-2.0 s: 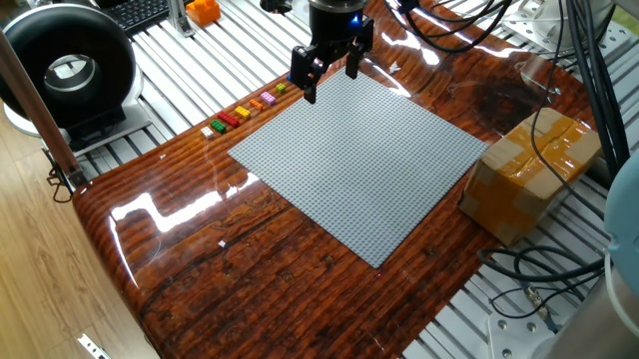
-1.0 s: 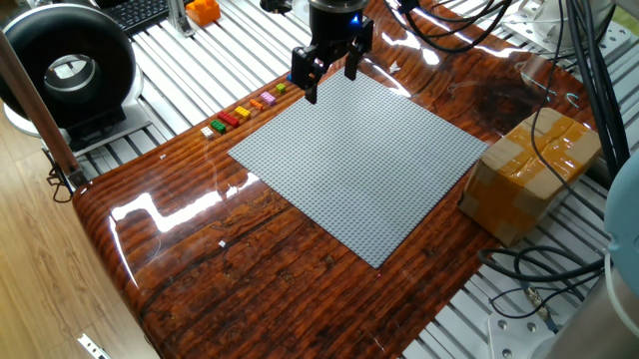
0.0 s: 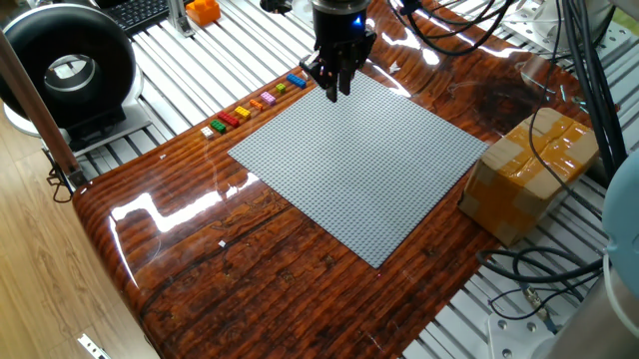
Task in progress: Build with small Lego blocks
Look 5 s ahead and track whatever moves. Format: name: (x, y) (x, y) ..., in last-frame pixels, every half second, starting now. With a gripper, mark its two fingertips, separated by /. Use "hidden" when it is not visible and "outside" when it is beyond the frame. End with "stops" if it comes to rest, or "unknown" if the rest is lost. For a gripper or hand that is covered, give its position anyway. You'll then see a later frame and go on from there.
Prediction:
gripper: (344, 94)/(344, 94) (347, 95)/(347, 95) (347, 98)/(348, 98) (341, 103)/(342, 103) (340, 102)/(340, 102) (339, 100)/(339, 100) (343, 86)/(343, 86) (344, 76)/(344, 76) (342, 79)/(343, 79) (339, 80)/(339, 80) (338, 74)/(339, 74)

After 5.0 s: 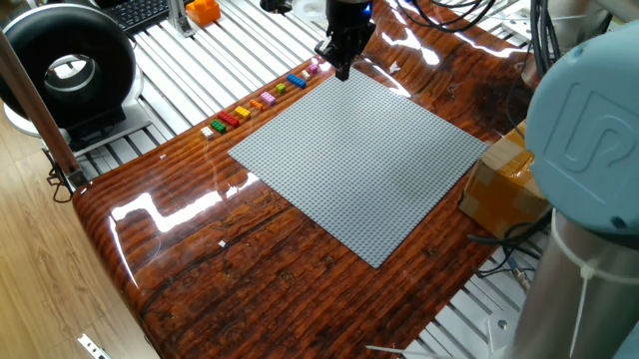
gripper: (338, 75)/(338, 75) (338, 67)/(338, 66) (331, 67)/(331, 67) (329, 70)/(330, 70) (326, 69)/(327, 69) (324, 62)/(325, 62) (319, 54)/(319, 54) stops

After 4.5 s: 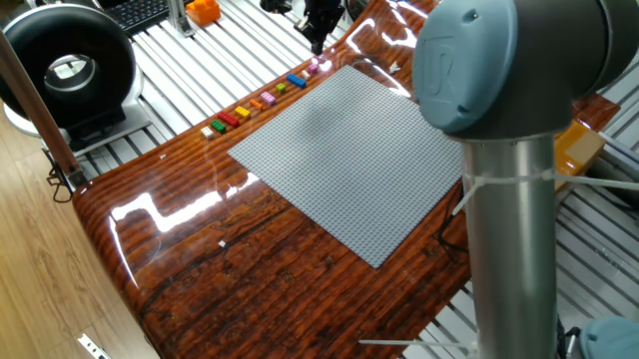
gripper: (316, 56)/(316, 56) (317, 55)/(317, 55) (317, 55)/(318, 55) (315, 58)/(322, 53) (312, 62)/(325, 54) (306, 66)/(323, 56) stops

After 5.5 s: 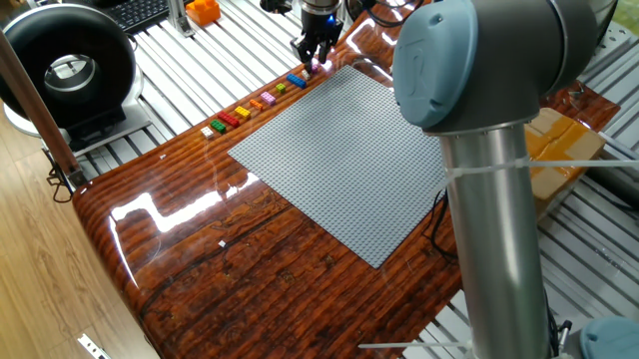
small pink Lego brick: (313, 68) (313, 68) (313, 68) (313, 68) (313, 68) (313, 68) (313, 68) (313, 68) (313, 68) (317, 66) (329, 61)
gripper: (307, 71)/(320, 63) (307, 71)/(320, 64) (306, 71)/(319, 64) (305, 71)/(318, 65) (306, 72)/(317, 67) (307, 73)/(318, 68) (308, 73)/(316, 69) (312, 71)/(313, 71) (314, 70)/(314, 70) (318, 64)/(319, 64) (333, 63)/(333, 63)

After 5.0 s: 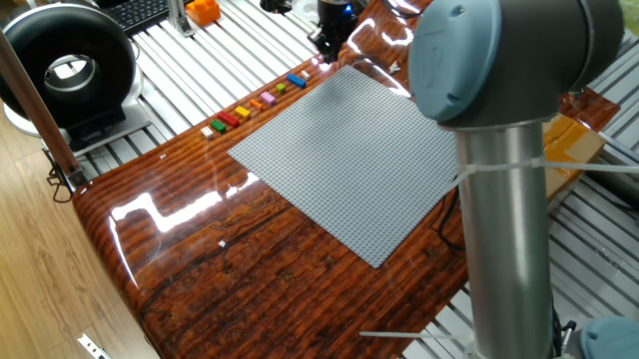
small pink Lego brick: (329, 61) (341, 68) (346, 71) stops
gripper: (332, 63)/(332, 63) (342, 70)/(343, 69) (346, 74)/(346, 74) (345, 76)/(345, 76) (343, 76)/(343, 75) (340, 75)/(341, 74) (341, 72)/(341, 72) (341, 71)/(341, 71) (341, 70)/(341, 70) (339, 70)/(340, 69) (331, 74)/(347, 63)

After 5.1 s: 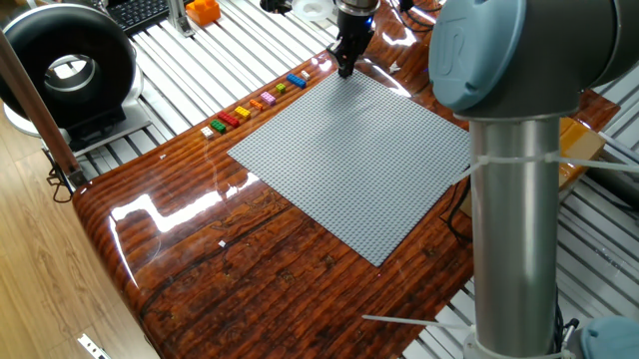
gripper: (331, 74)/(348, 63) (337, 76)/(352, 65) (341, 74)/(356, 62) stops

